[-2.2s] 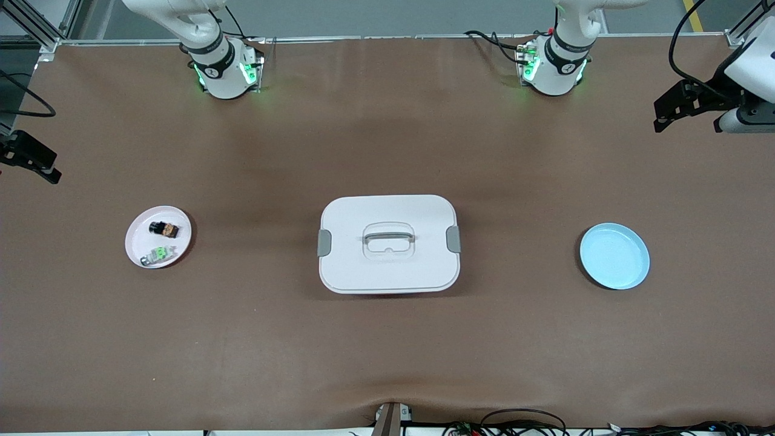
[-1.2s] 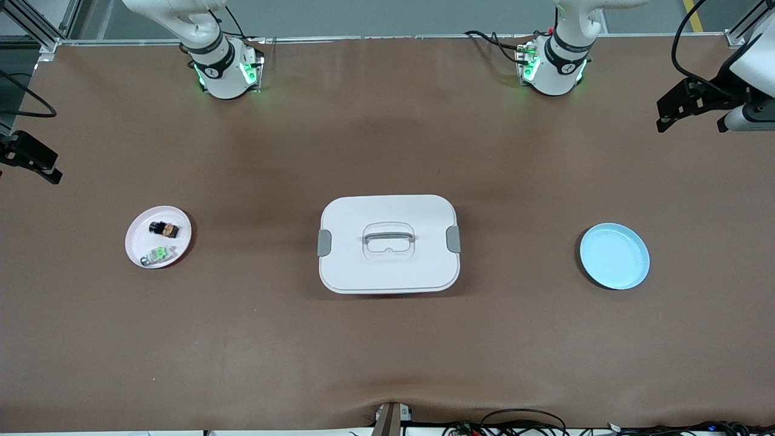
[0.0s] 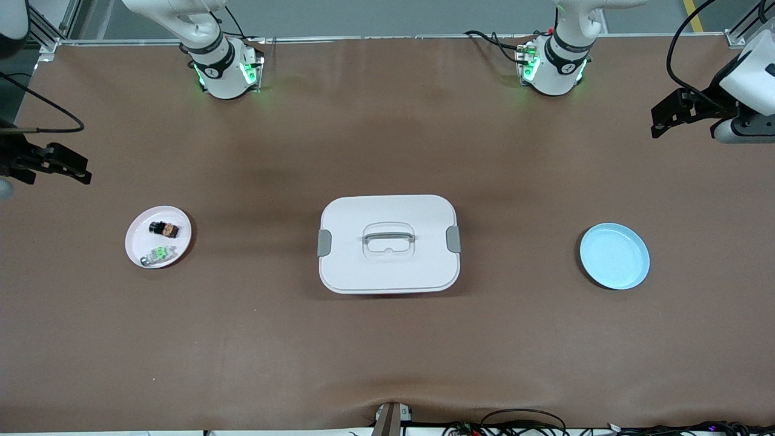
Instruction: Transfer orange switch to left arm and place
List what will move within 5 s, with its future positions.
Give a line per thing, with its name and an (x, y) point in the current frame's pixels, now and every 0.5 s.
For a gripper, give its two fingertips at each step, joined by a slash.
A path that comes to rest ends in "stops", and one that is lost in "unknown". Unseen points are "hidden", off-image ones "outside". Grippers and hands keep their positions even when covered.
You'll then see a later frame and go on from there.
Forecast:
orange and black switch: (163, 229) (163, 229) (163, 229) (163, 229) (163, 229) (163, 229) (163, 229) (163, 229) (163, 229) (161, 220) (157, 200)
robot's right gripper: (36, 179)/(87, 180) (64, 206)/(108, 208) (92, 218)/(131, 220) (121, 219)/(156, 221) (131, 224)/(162, 227) (142, 230)/(173, 233) (145, 228)/(175, 232) (149, 228)/(174, 231) (151, 229)/(173, 231) (148, 221)/(171, 223) (134, 193)/(159, 196)

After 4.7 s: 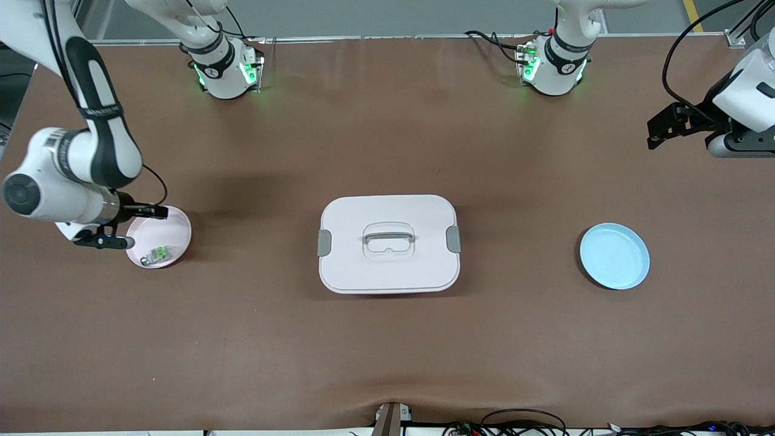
orange and black switch: (159, 212) (156, 189) (228, 172) (300, 155) (364, 159) (426, 166) (446, 172) (463, 177) (464, 177) (465, 177) (474, 184)
robot's left gripper: (651, 145)/(704, 145) (651, 145)/(704, 145) (650, 145)/(702, 145) (643, 144)/(694, 145) (604, 137)/(648, 141) (551, 152)/(592, 160) (503, 158)/(538, 170) (475, 160)/(506, 172) (460, 170)/(484, 179) (453, 175)/(467, 180) (454, 176)/(465, 181)
robot's right gripper: (140, 210)/(164, 212) (138, 182)/(165, 188) (203, 157)/(230, 170) (287, 140)/(309, 159) (357, 146)/(372, 170) (422, 156)/(431, 182) (455, 161)/(460, 189) (463, 165)/(467, 193) stops

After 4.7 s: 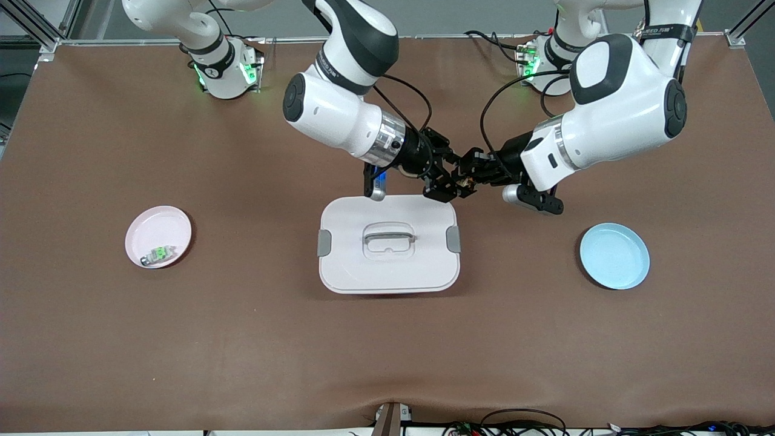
orange and black switch: (465, 177) (478, 188) (518, 205) (586, 226) (620, 232) (633, 242) (634, 252) (619, 261) (613, 259) (615, 256) (619, 253)
robot's left gripper: (453, 176)/(464, 180) (456, 177)/(467, 182) (521, 209)/(533, 214) (575, 220)/(588, 226) (618, 221)/(631, 229) (644, 232)/(654, 244) (636, 250)/(640, 262) (620, 259)/(622, 271) (612, 257)/(613, 268) (616, 249)/(618, 260) (619, 247)/(622, 259)
robot's right gripper: (464, 165)/(468, 193) (466, 167)/(470, 195) (466, 163)/(471, 199) (449, 157)/(456, 195) (360, 134)/(379, 170) (247, 143)/(280, 165) (177, 155)/(216, 165) (124, 164)/(167, 168) (72, 173)/(115, 174) (53, 161)/(99, 163) (44, 151)/(91, 152)

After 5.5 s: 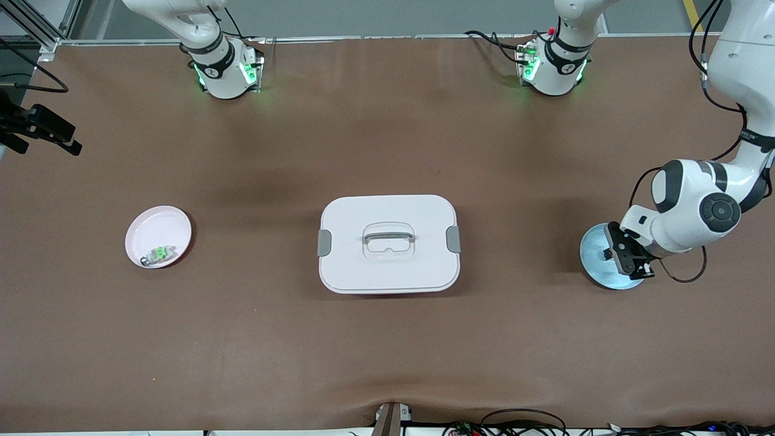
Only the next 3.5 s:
robot's left gripper: (613, 247)/(622, 272) (626, 252)/(653, 282) (632, 256)/(675, 278) (623, 247)/(672, 257) (615, 236)/(661, 232) (617, 232)/(662, 226) (634, 223)/(683, 218) (633, 168)/(683, 161)

